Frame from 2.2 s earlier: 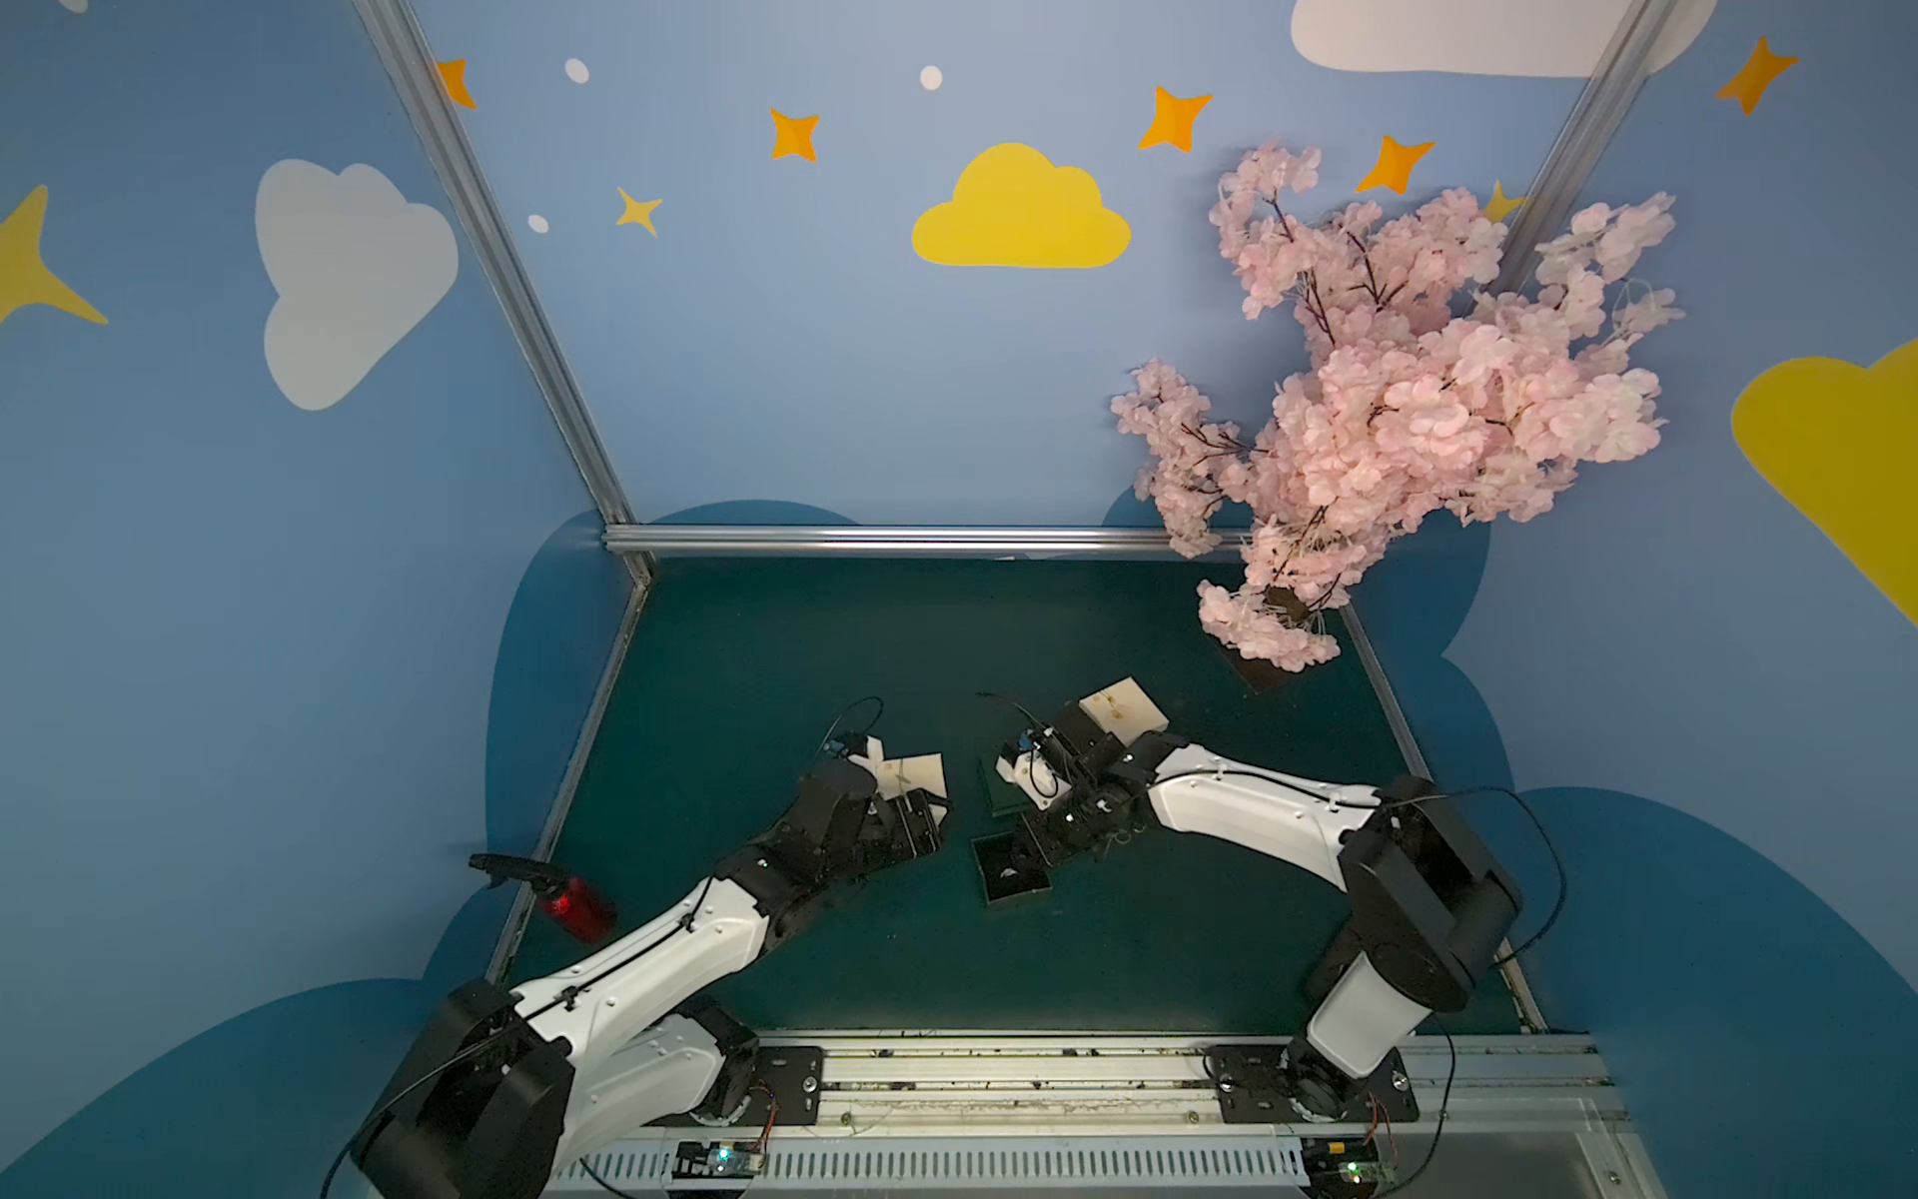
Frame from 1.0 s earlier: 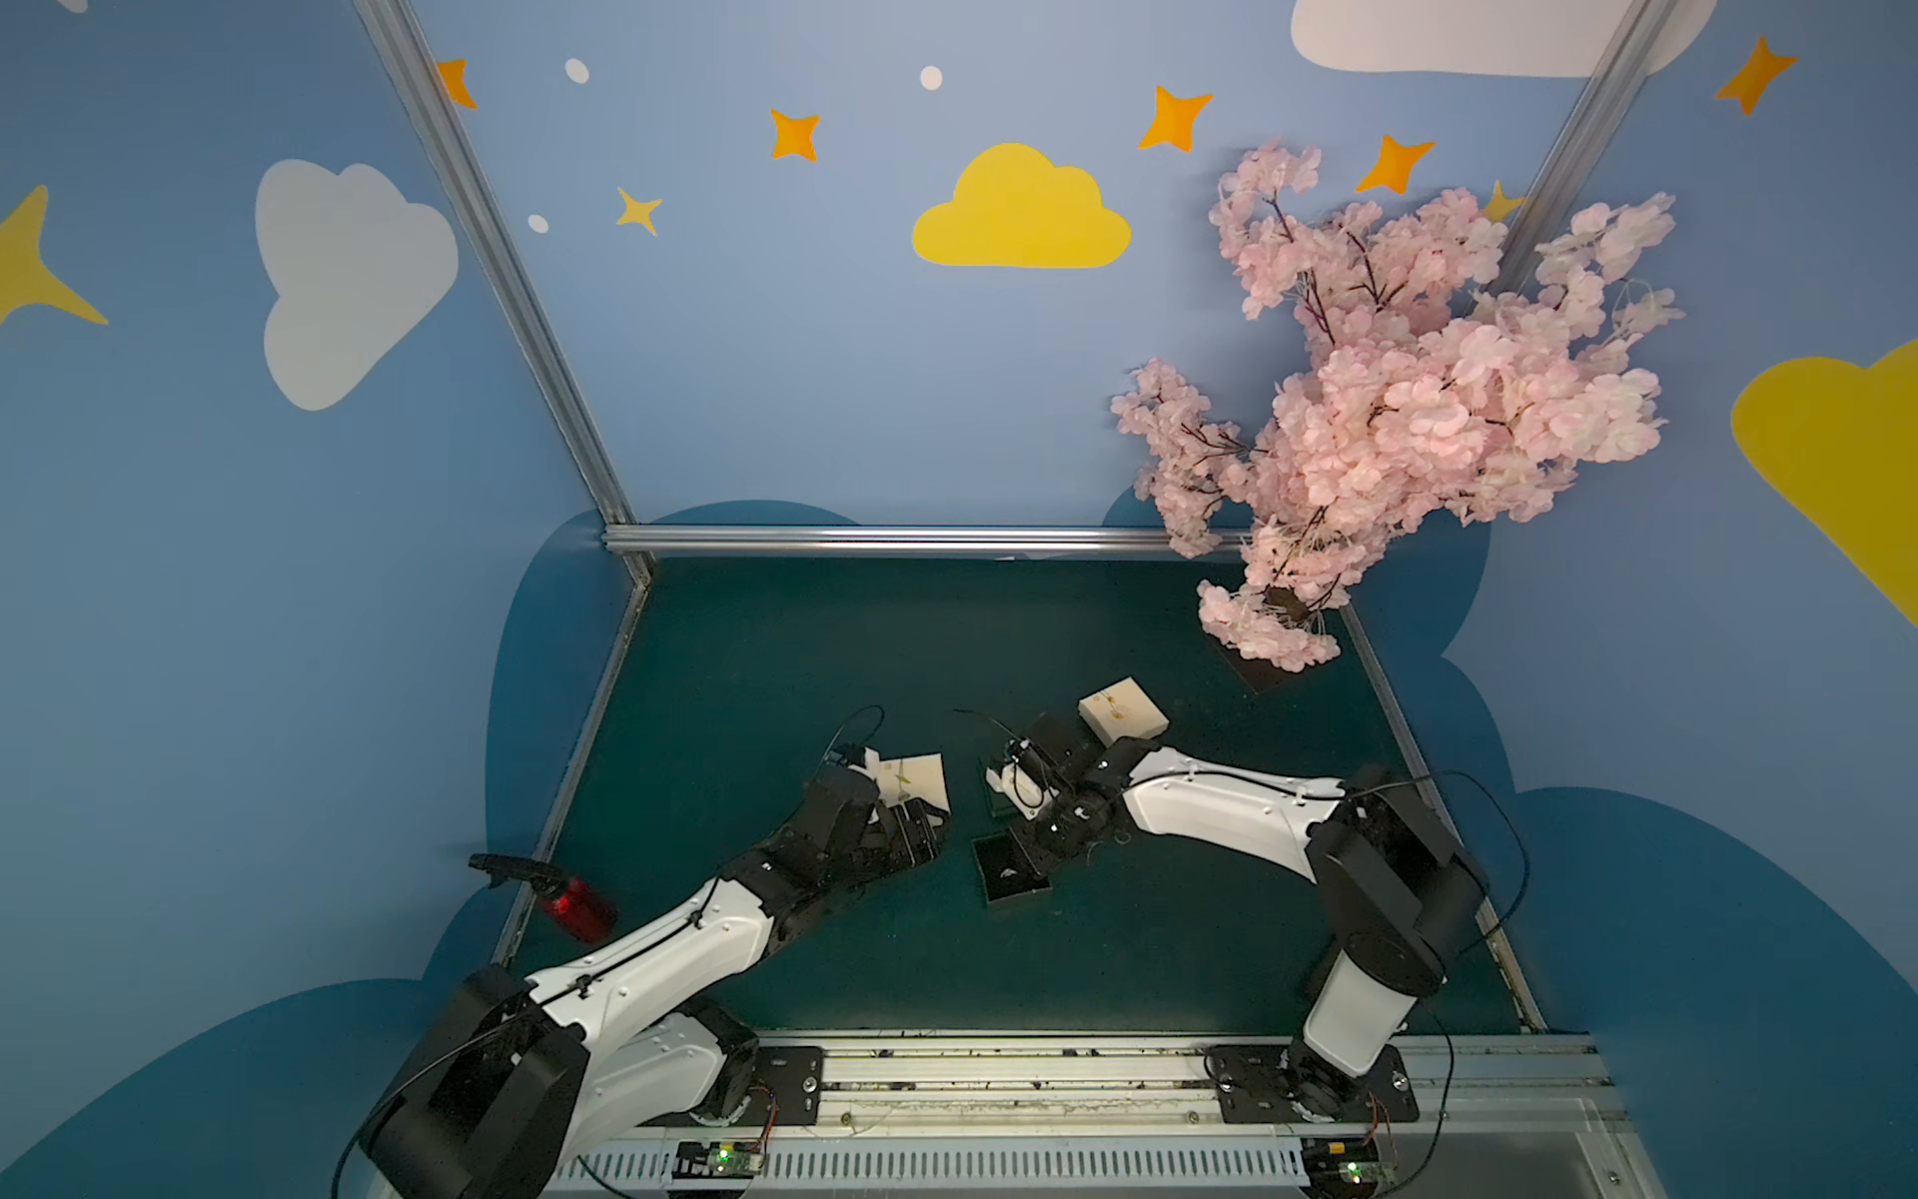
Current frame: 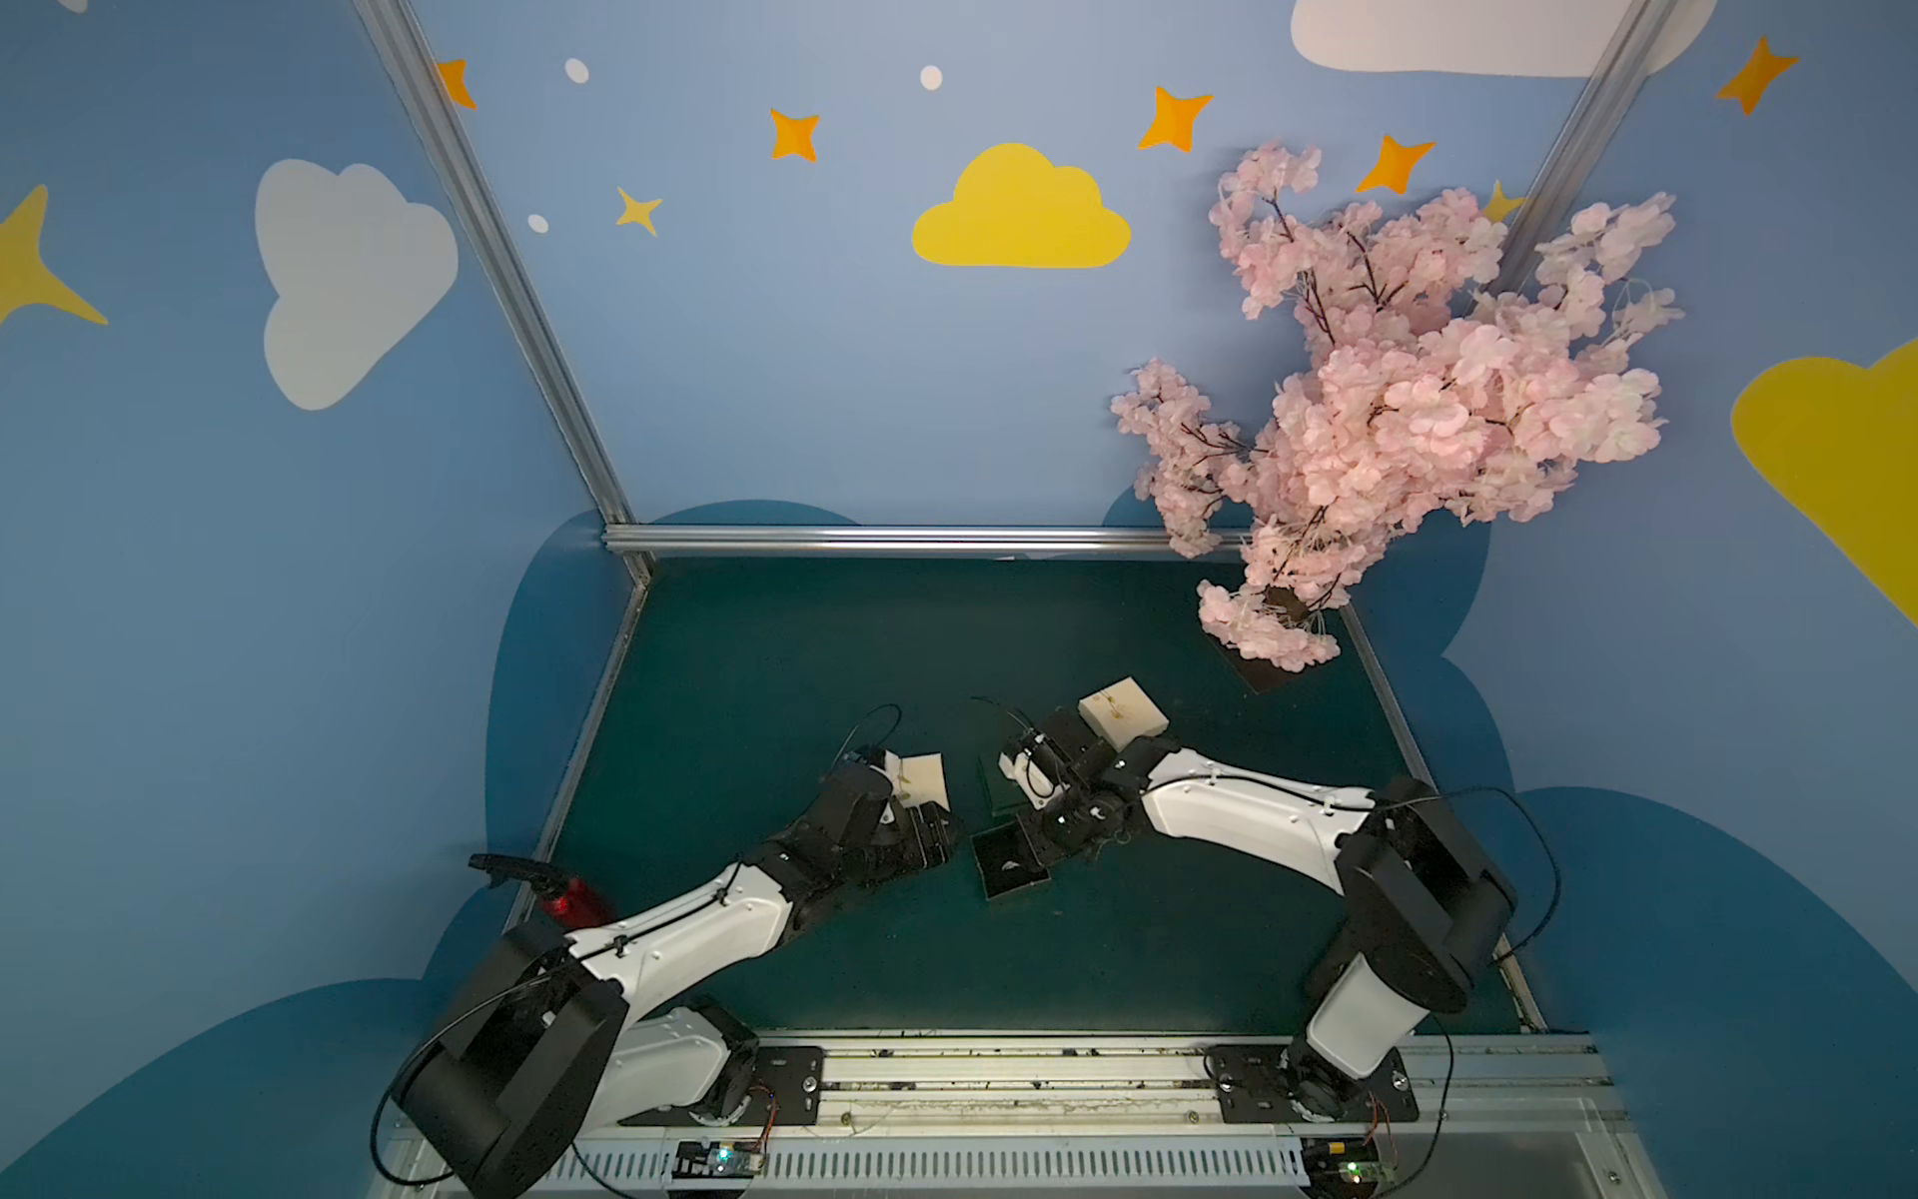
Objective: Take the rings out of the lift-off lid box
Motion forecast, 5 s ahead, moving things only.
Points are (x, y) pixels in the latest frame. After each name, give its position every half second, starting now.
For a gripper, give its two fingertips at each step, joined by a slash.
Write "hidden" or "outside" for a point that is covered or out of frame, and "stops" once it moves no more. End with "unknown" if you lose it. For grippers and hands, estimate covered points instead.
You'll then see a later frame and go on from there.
small silver ring: (1022, 860) (1022, 854) (1020, 851) (1019, 848) hidden hidden hidden (1118, 824) hidden (1118, 824) (1118, 824)
left gripper: (950, 821)/(953, 854) (974, 827)/(977, 857) (979, 826)/(982, 857) (984, 822)/(986, 856) (987, 808)/(987, 847) (991, 794)/(989, 838) (990, 788)/(987, 833) (970, 809)/(968, 851) (942, 836)/(942, 872) stops
right gripper: (1025, 842)/(1034, 854) (1028, 839)/(1037, 851) (1028, 838)/(1035, 848) (1035, 835)/(1041, 844) (1071, 827)/(1079, 836) (1108, 820)/(1116, 829) (1111, 815)/(1124, 829) (1091, 820)/(1107, 840) (1054, 830)/(1068, 848) (1039, 815)/(1054, 833) (1030, 810)/(1045, 828)

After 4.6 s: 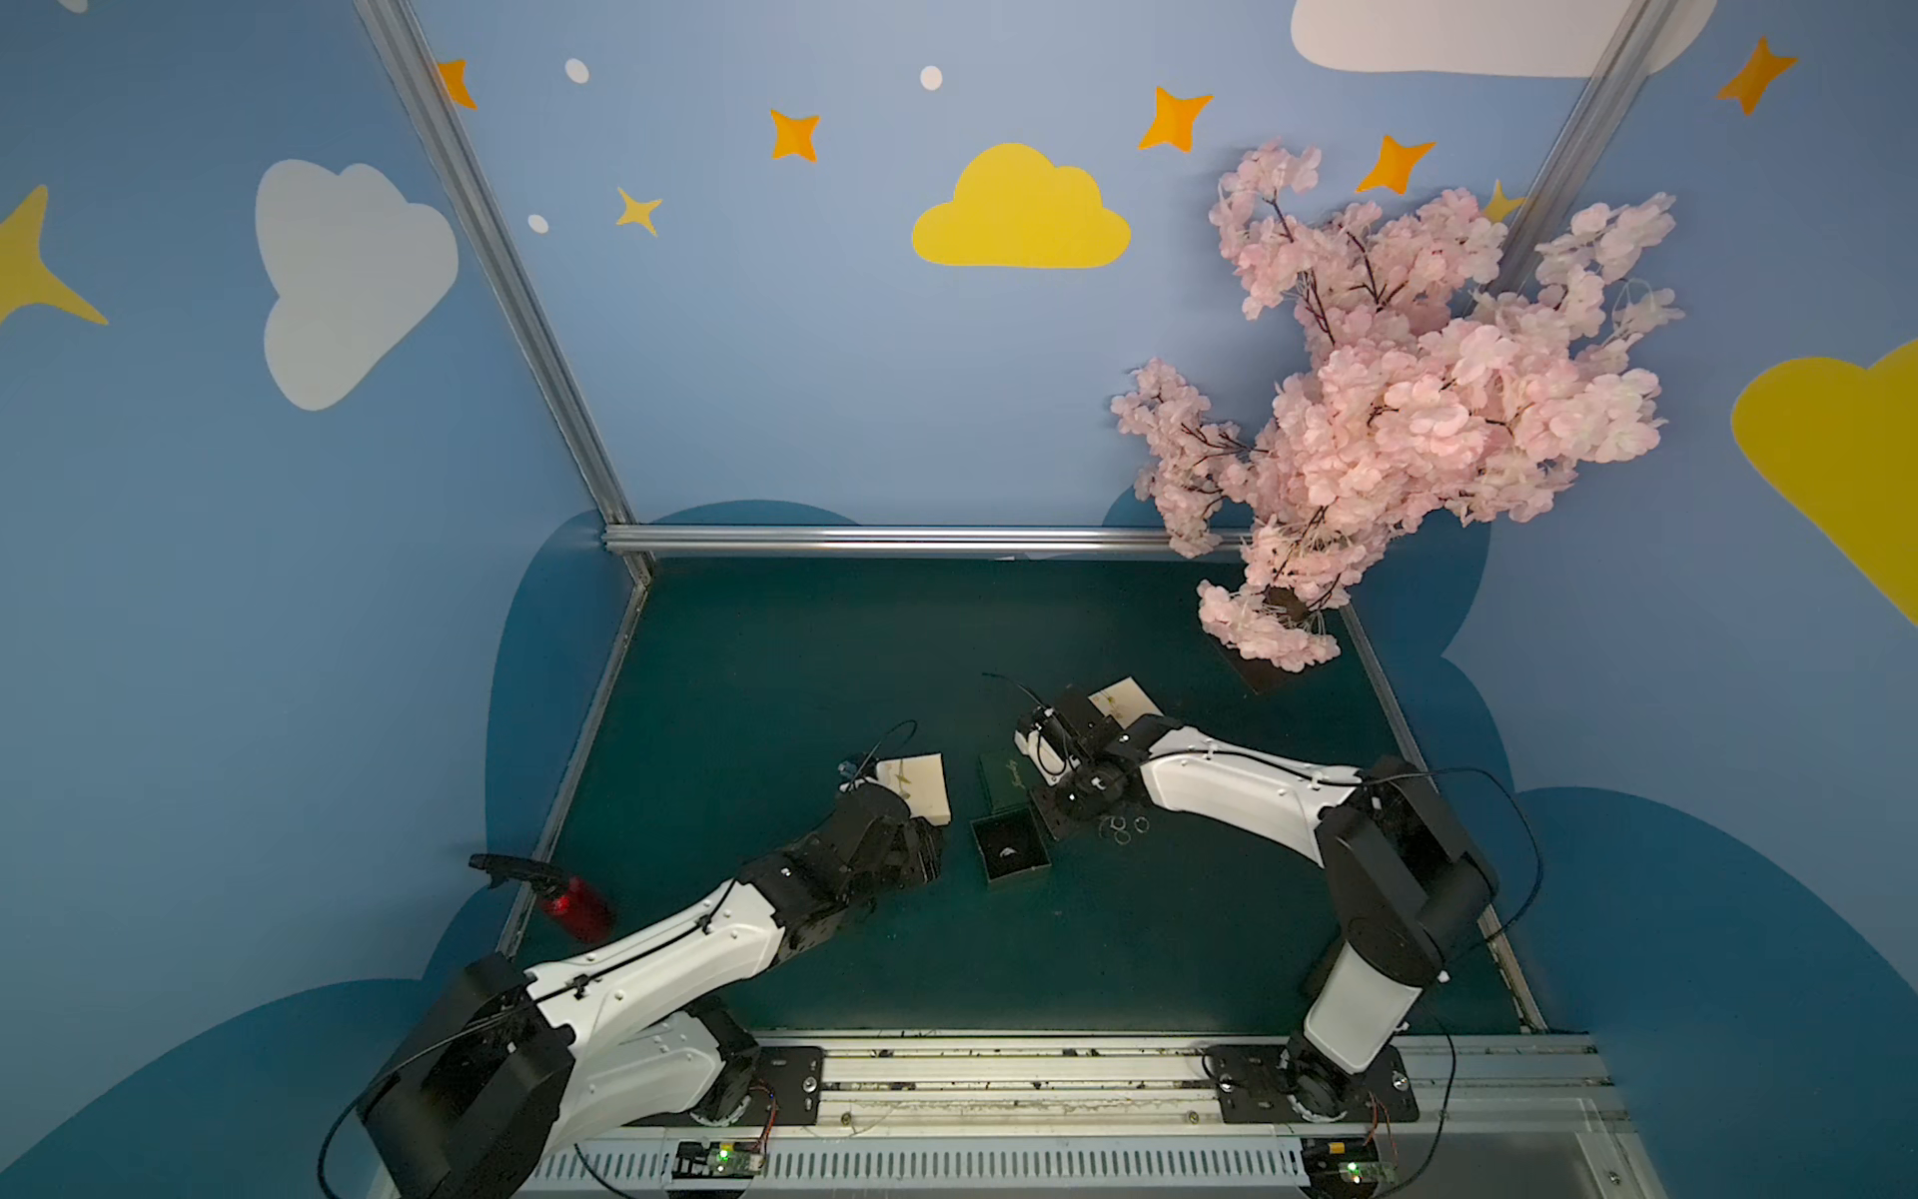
right gripper: (1037, 812)/(1052, 830) (1028, 809)/(1043, 827) (1007, 803)/(1025, 821) (990, 812)/(1008, 830) (994, 817)/(1012, 835) (1012, 826)/(1028, 843) stops

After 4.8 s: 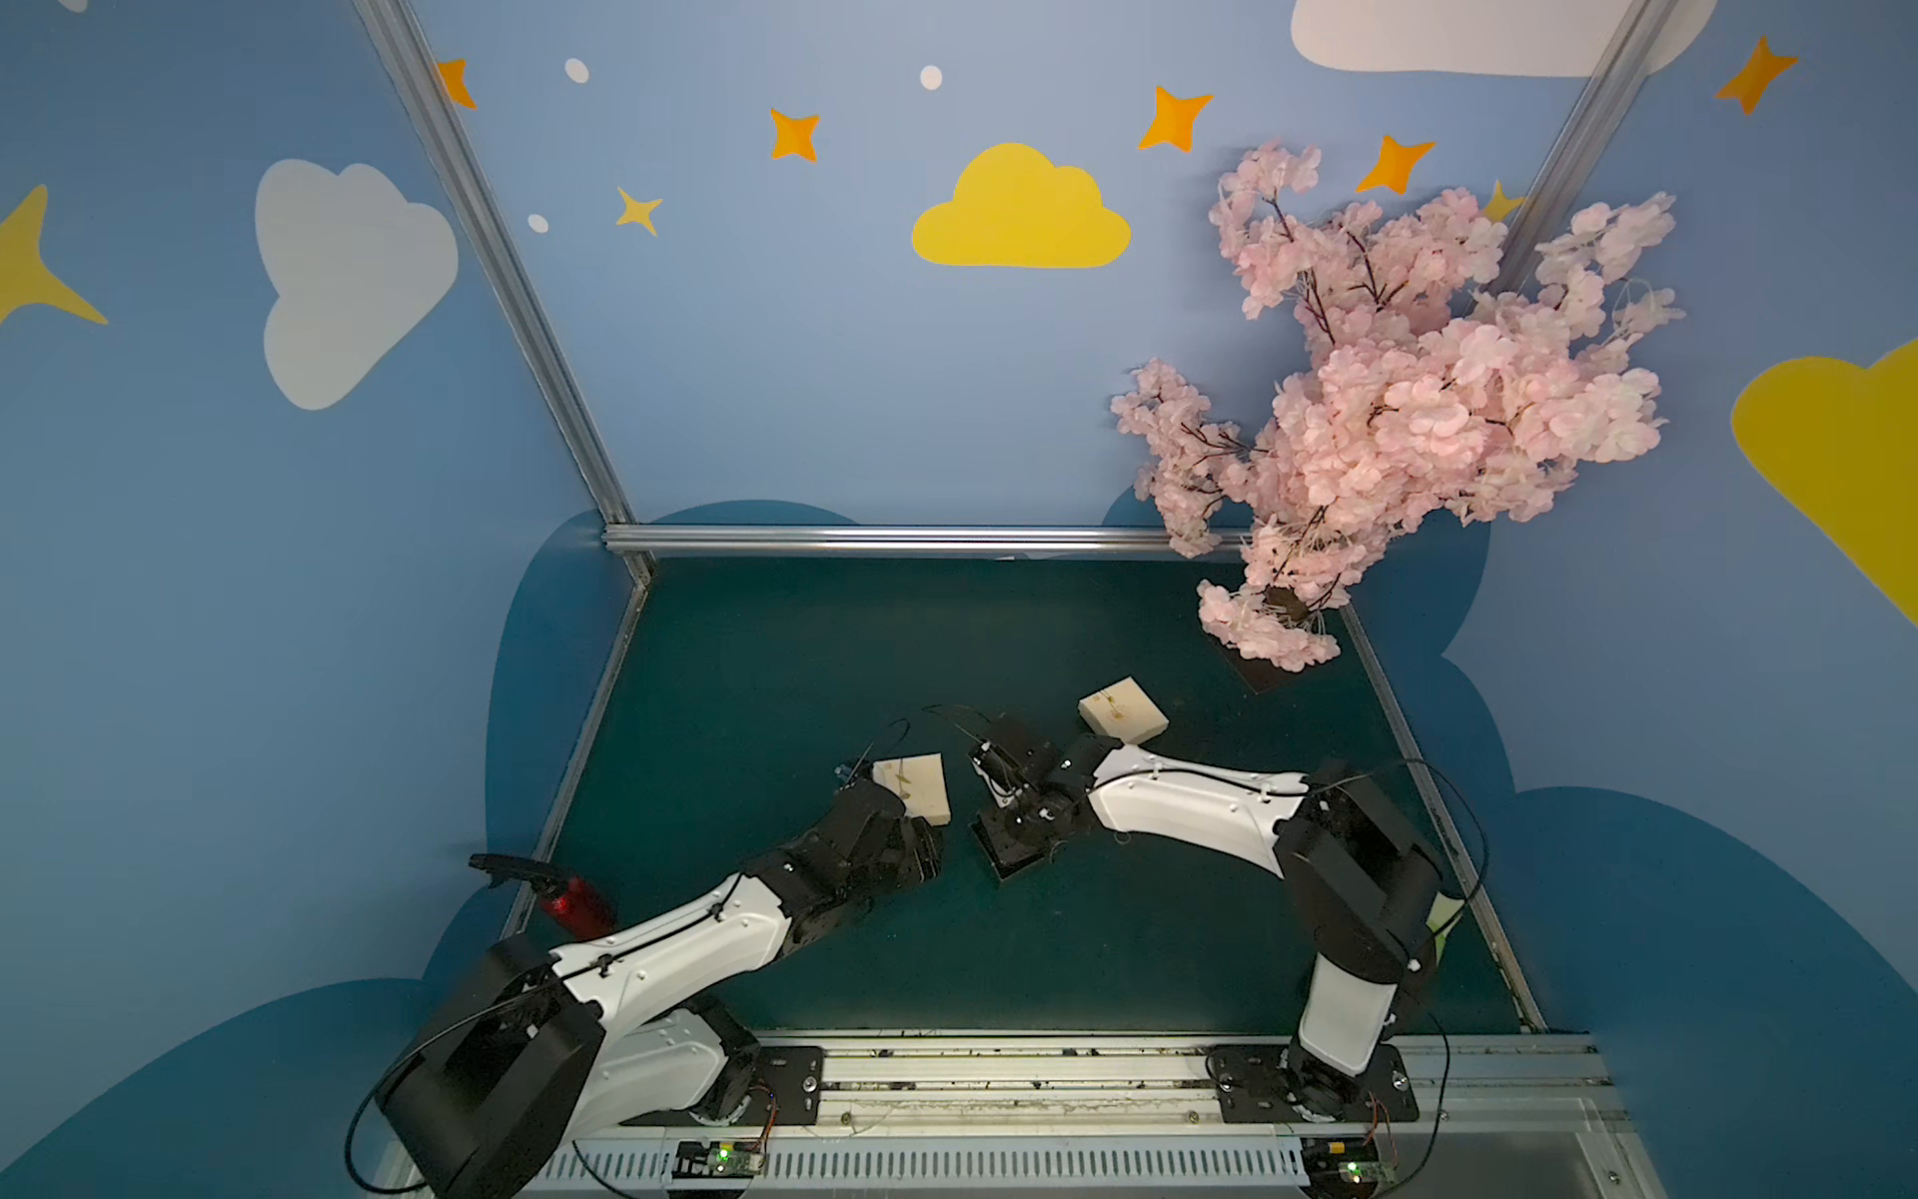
left gripper: (935, 833)/(935, 869) (956, 824)/(957, 859) (976, 815)/(979, 849) (991, 809)/(993, 842) (995, 808)/(995, 841) (1000, 807)/(997, 840) (997, 801)/(994, 837) (993, 794)/(990, 835) (987, 789)/(985, 834) (980, 791)/(977, 836) (962, 785)/(956, 830)
right gripper: (1001, 833)/(1016, 848) (1008, 831)/(1021, 845) (1015, 829)/(1025, 841) (1022, 825)/(1031, 837) (1029, 821)/(1038, 831) (1035, 816)/(1045, 825) (1063, 810)/(1072, 820) (1095, 803)/(1104, 814) (1116, 793)/(1125, 809) (1091, 773)/(1100, 806) (1019, 746)/(1028, 782)

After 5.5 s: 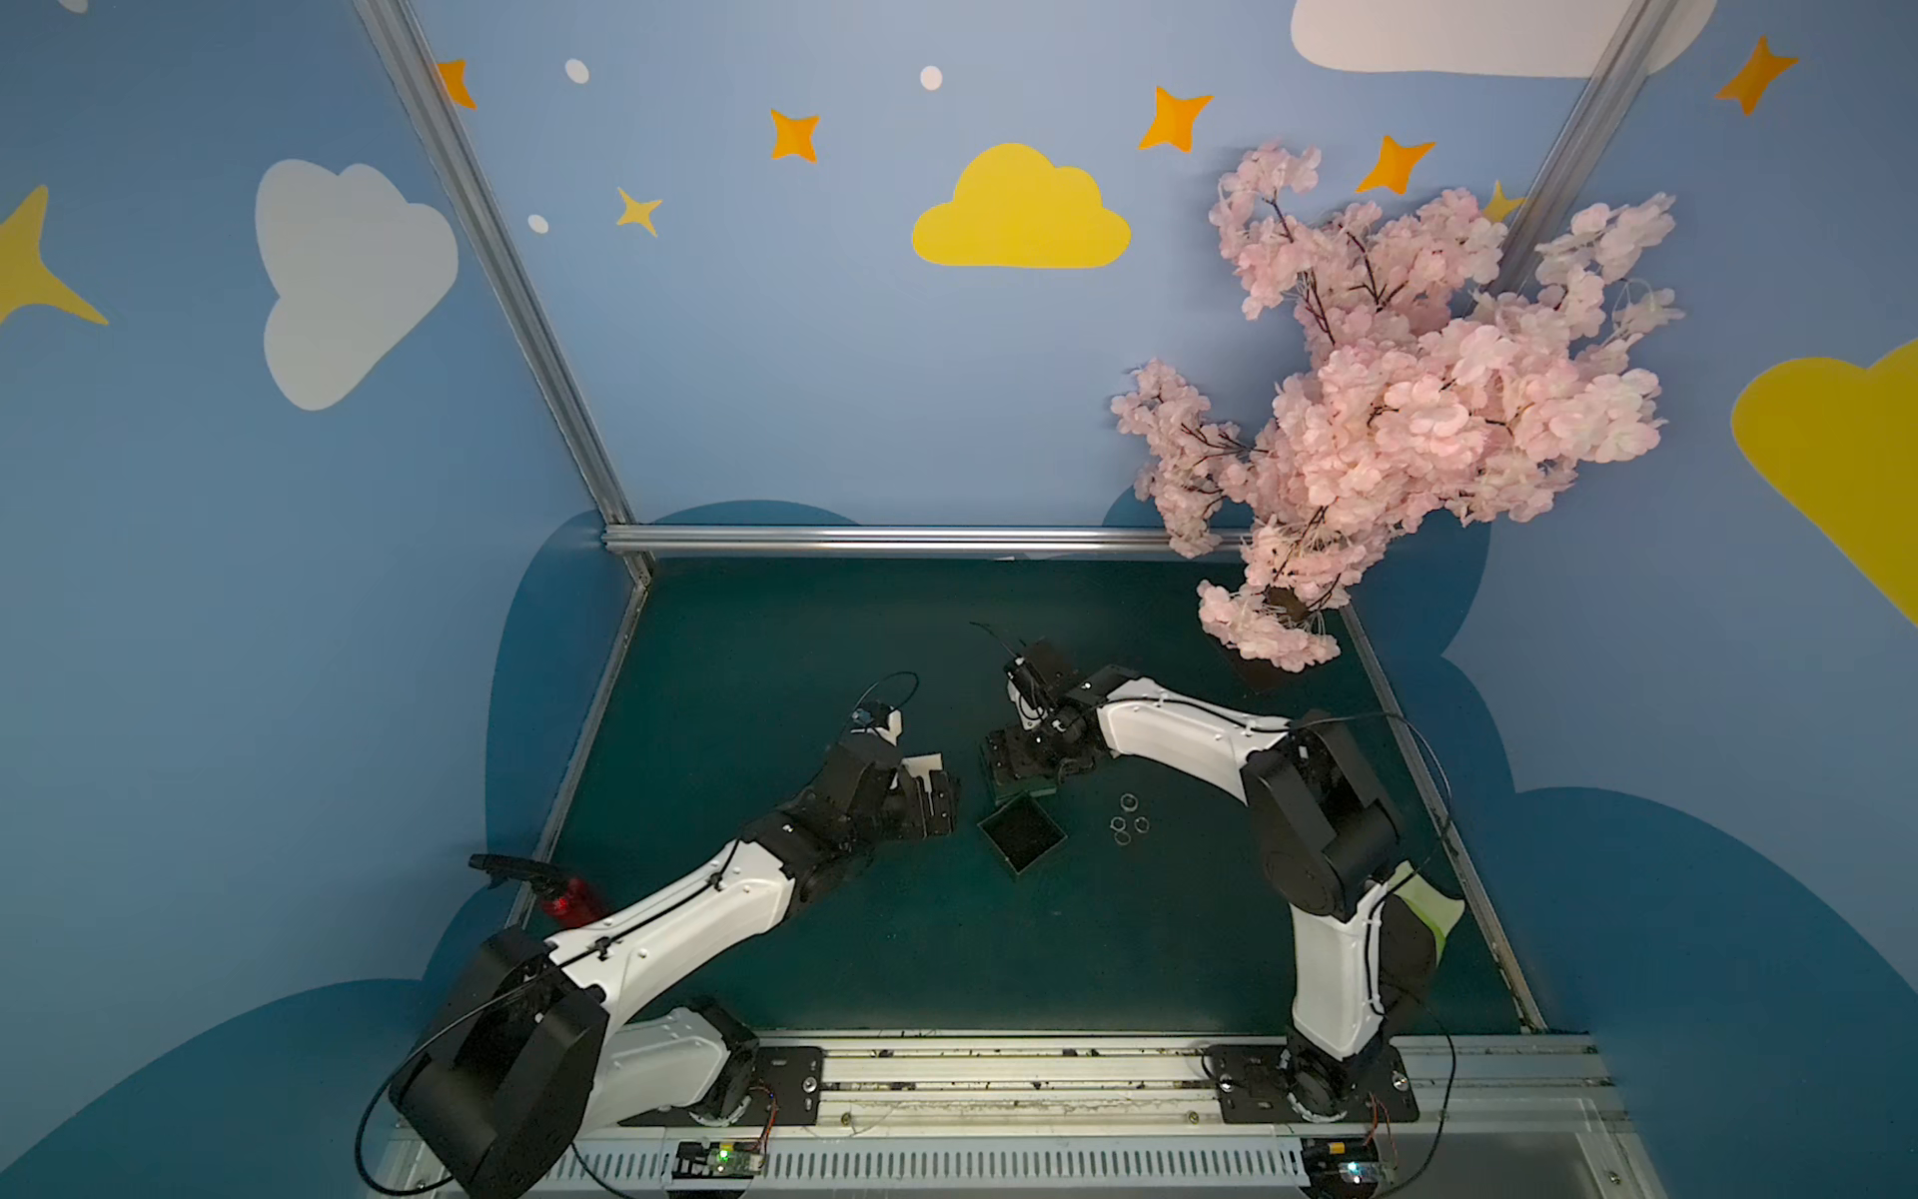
green box lid: (1019, 770) (1016, 770) (1013, 769) (1011, 767) (1015, 764) (1019, 761) (1049, 767) (1049, 821) (1040, 825) (1032, 828) (1025, 831)
right gripper: (989, 746)/(1004, 788) (980, 749)/(998, 794) (977, 751)/(996, 794) (975, 752)/(996, 794) (979, 749)/(1000, 791) (983, 746)/(1004, 788) (1010, 752)/(1031, 794) (1013, 812)/(1037, 851) (1004, 816)/(1030, 855) (996, 819)/(1024, 858) (989, 822)/(1019, 861)

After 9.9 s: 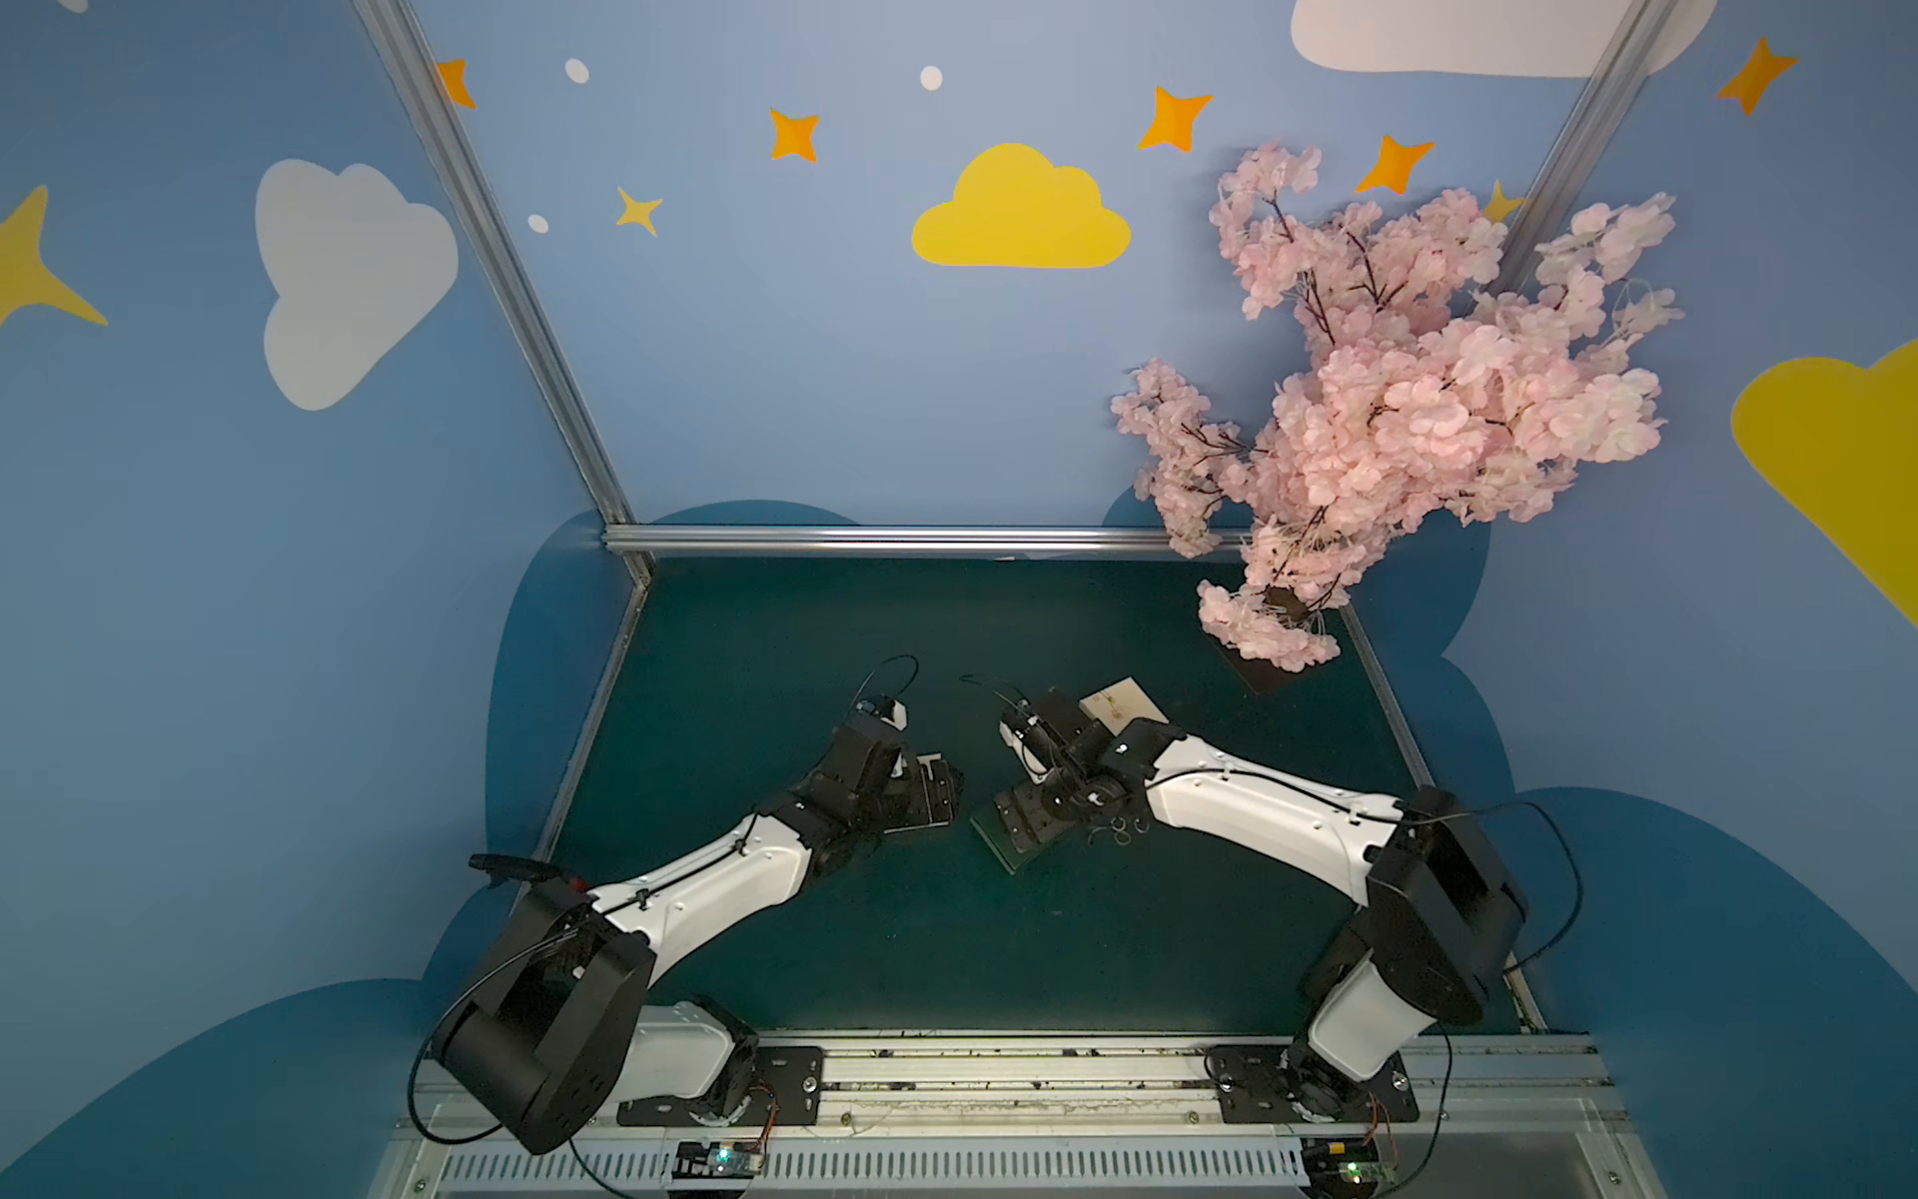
green box lid: (1013, 833) (1013, 833) (1019, 833) (1022, 833) (1019, 833) (1016, 833) (987, 818) (977, 806) stops
left gripper: (956, 773)/(956, 818) (998, 776)/(992, 812) (1019, 794)/(1010, 827) (1019, 800)/(1010, 835) (1016, 800)/(1010, 836) (1003, 795)/(997, 836) (954, 774)/(954, 816) (936, 766)/(938, 812) (938, 774)/(938, 822) stops
right gripper: (998, 803)/(1022, 848) (1040, 821)/(1046, 866) (1028, 824)/(1034, 866) (1023, 819)/(1029, 861) (1019, 813)/(1025, 855) (1014, 818)/(1022, 859) (984, 798)/(991, 840) (1000, 761)/(1008, 803) (1091, 685)/(1095, 727) (1100, 664)/(1109, 705) (1100, 683)/(1118, 719)

